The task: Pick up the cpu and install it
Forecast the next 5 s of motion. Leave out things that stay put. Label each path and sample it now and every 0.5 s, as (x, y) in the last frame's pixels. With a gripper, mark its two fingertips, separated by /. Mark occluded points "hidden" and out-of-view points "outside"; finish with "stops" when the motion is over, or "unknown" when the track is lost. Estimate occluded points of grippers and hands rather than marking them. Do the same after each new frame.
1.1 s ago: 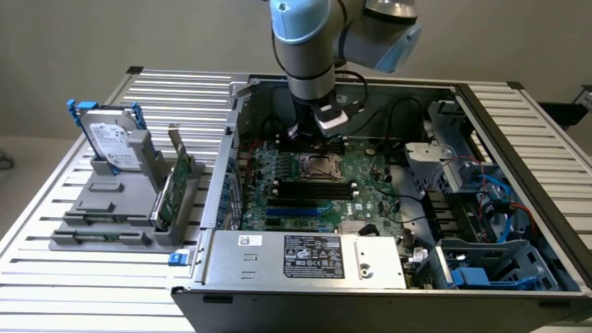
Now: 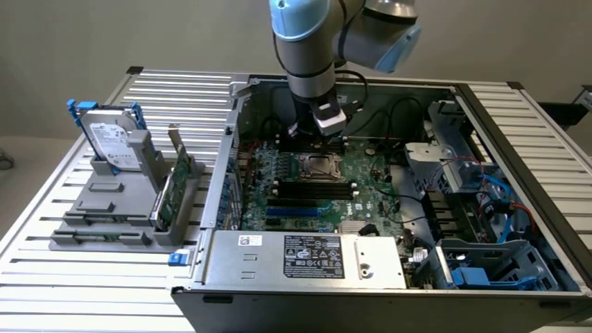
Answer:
gripper: (324, 151)/(324, 151) (324, 148)/(324, 148) (323, 146)/(324, 146) (321, 144)/(321, 144) stops

